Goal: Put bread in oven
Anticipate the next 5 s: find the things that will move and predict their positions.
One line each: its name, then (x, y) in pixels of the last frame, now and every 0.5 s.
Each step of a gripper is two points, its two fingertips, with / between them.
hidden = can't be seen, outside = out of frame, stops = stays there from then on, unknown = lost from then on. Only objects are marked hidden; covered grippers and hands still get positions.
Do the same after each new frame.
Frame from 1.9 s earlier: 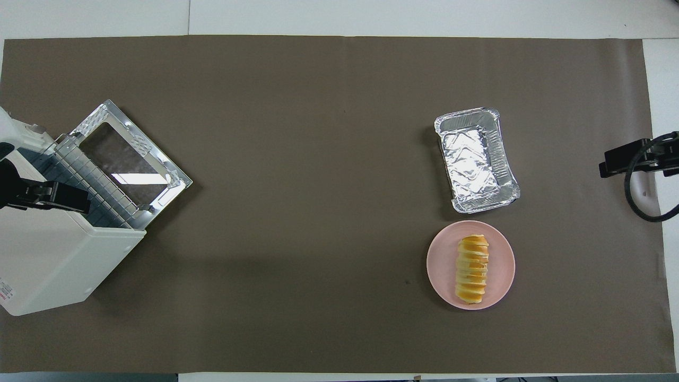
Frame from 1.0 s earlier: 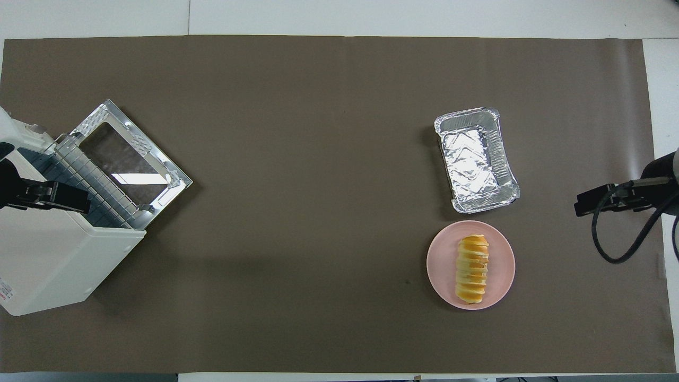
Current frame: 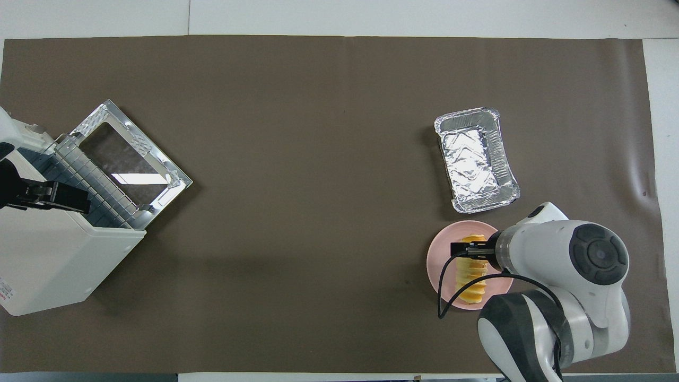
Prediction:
yellow ridged bread loaf: (472, 268) (472, 269) (473, 269) (476, 271) (517, 240) (513, 178) (478, 151) (460, 162) stops
robot's right gripper: (500, 250)/(460, 249) (498, 260)/(460, 258) (490, 266)/(460, 265) (479, 268)/(472, 267) (524, 241)/(519, 241) (518, 171)/(513, 171) (480, 149)/(475, 150) (465, 161)/(461, 162) (485, 153)/(462, 158) (529, 150)/(492, 156) (521, 161)/(493, 166)

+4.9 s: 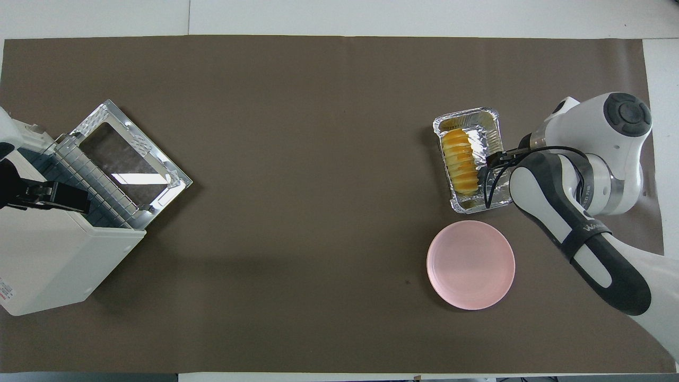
yellow ridged bread loaf: (459, 161) (465, 162) (413, 140) (361, 128) (328, 143) (325, 151) stops
aluminium foil tray: (474, 160) (477, 160) (425, 140) (372, 129) (336, 145) (333, 153) stops
robot's left gripper: (83, 206)/(24, 203) (83, 206)/(24, 203) (83, 206)/(24, 203) (83, 206)/(24, 203) (83, 206)/(24, 203) (83, 206)/(24, 203) (83, 206)/(24, 203) (87, 206)/(28, 203) (139, 188)/(82, 183) (273, 146)/(223, 147) (345, 147)/(300, 150)
robot's right gripper: (524, 160)/(492, 165) (512, 165)/(502, 166) (482, 150)/(482, 150) (395, 149)/(394, 149) (362, 165)/(362, 165) (368, 170)/(357, 169) (434, 149)/(393, 142) (576, 142)/(526, 140) (631, 159)/(574, 161) (634, 168)/(578, 169) (634, 168)/(577, 169)

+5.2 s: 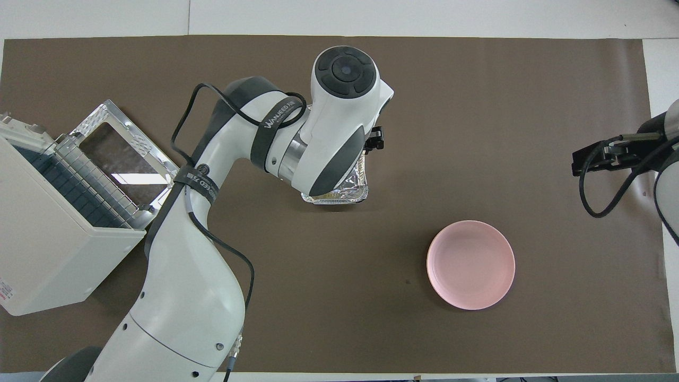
yellow ridged bread loaf: (326, 152) (326, 152) (326, 152) (327, 152) (331, 154) (292, 148) (216, 137) (142, 142) (104, 158) (85, 174) (70, 181)
aluminium foil tray: (334, 154) (334, 154) (334, 154) (336, 154) (339, 155) (300, 148) (222, 136) (145, 139) (107, 156) (88, 172) (74, 176)
robot's left gripper: (362, 149)/(320, 153) (377, 158)/(338, 162) (379, 153)/(344, 159) (381, 162)/(352, 167) (369, 166)/(366, 166) (347, 156)/(346, 156) (251, 118)/(250, 119) (180, 116)/(179, 117) (140, 141)/(139, 142) (126, 159)/(125, 159) (106, 166)/(106, 166)

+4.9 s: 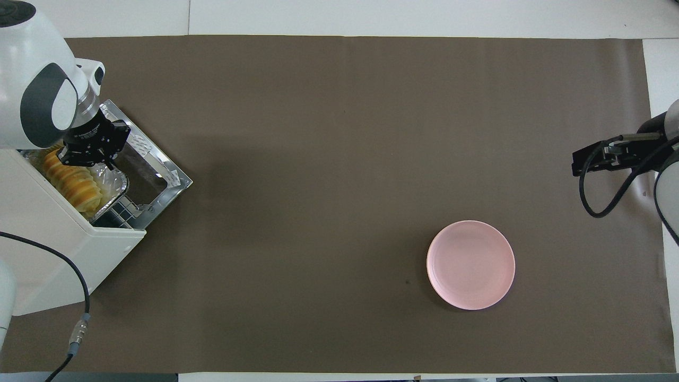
robot's left gripper: (110, 165)/(109, 165) (100, 171)/(99, 171) (97, 176)/(96, 176) (112, 161)/(81, 177) (100, 129)/(48, 142) (73, 150)/(13, 153) (74, 179)/(11, 177) (77, 190)/(16, 189) (84, 187)/(26, 185) (83, 183)/(24, 181) (83, 178)/(24, 176)

